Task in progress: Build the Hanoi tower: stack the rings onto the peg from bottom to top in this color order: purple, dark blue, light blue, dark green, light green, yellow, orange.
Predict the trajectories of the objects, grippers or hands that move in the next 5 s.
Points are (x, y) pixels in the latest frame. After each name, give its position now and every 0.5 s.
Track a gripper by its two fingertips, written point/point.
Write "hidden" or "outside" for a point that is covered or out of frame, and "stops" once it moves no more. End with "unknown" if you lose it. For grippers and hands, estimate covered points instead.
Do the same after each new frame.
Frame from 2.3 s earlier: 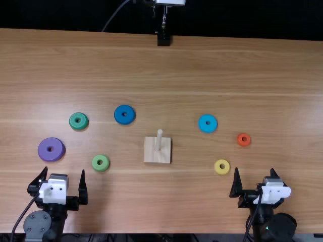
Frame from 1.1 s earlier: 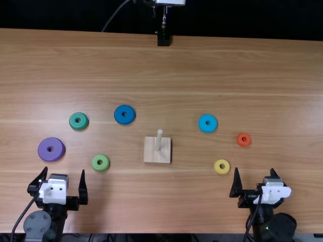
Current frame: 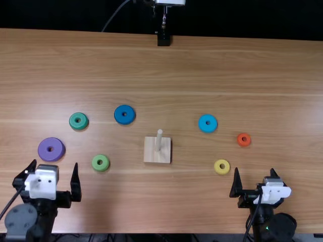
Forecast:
purple ring: (51, 149) (51, 149) (51, 149) (51, 149) hidden hidden (52, 144) (51, 143) (49, 141) (74, 141) hidden
robot's left gripper: (37, 163)/(76, 166) (10, 161)/(51, 156) (20, 165)/(56, 161) (27, 161)/(60, 162) (34, 154)/(65, 154) (38, 152)/(68, 152) (39, 151)/(67, 152) (41, 143)/(66, 144) (30, 141)/(58, 142) (57, 134)/(85, 141) (99, 134)/(125, 147)

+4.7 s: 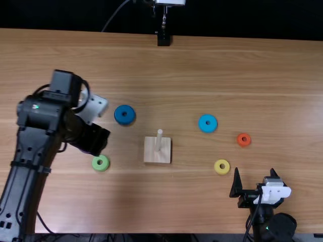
purple ring: (89, 141) hidden hidden (154, 134) (157, 131) (160, 129) (159, 132) (159, 139) (157, 150) stops
robot's left gripper: (77, 135)/(103, 147) (107, 136)/(133, 150) (134, 128)/(159, 142) (141, 128)/(166, 142) (147, 123)/(172, 138) (150, 122)/(174, 137) (147, 127)/(171, 142) (146, 127)/(172, 142) (139, 122)/(168, 137) (113, 109)/(144, 118) (86, 101)/(118, 108)

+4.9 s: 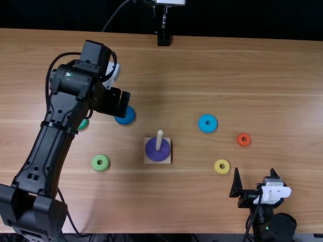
robot's left gripper: (90, 102)/(122, 109) (92, 104)/(122, 112) (102, 106)/(131, 115) (106, 112)/(134, 120) (107, 115)/(134, 123) (109, 114)/(135, 122) (112, 113)/(133, 119) (113, 111)/(133, 117) (104, 115)/(126, 121) (106, 112)/(129, 117) (119, 126)/(143, 133)

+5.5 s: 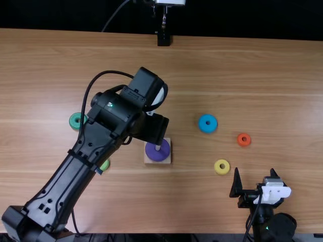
robot's left gripper: (134, 127)/(159, 134) (141, 129)/(165, 137) (144, 131)/(168, 139) (146, 131)/(169, 139) (146, 132)/(170, 140) (144, 131)/(172, 141) (136, 109)/(168, 116) (102, 90)/(136, 91) (60, 99)/(94, 95) (40, 121)/(79, 126) (44, 165)/(80, 169)

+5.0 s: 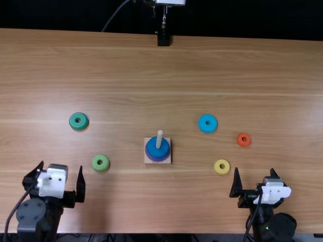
robot's left gripper: (44, 165)/(80, 169) (49, 172)/(83, 176) (47, 172)/(82, 173) stops
robot's right gripper: (236, 166)/(270, 166) (236, 166)/(270, 166) (236, 166)/(270, 166) (236, 166)/(270, 166) (236, 166)/(270, 166) (236, 166)/(270, 166) (236, 167)/(270, 166) (239, 167)/(274, 166) (235, 147)/(273, 143) (214, 120)/(246, 117) (202, 112)/(231, 111)

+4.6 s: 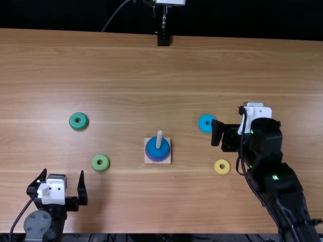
robot's right gripper: (210, 119)/(242, 117) (200, 110)/(229, 110) (189, 122)/(217, 120) (187, 118)/(215, 116) (189, 119)/(216, 117) (194, 119)/(221, 118) (194, 119)/(220, 117) (199, 118)/(217, 117) (201, 128)/(220, 126) (190, 116)/(210, 112) (172, 121)/(192, 113)

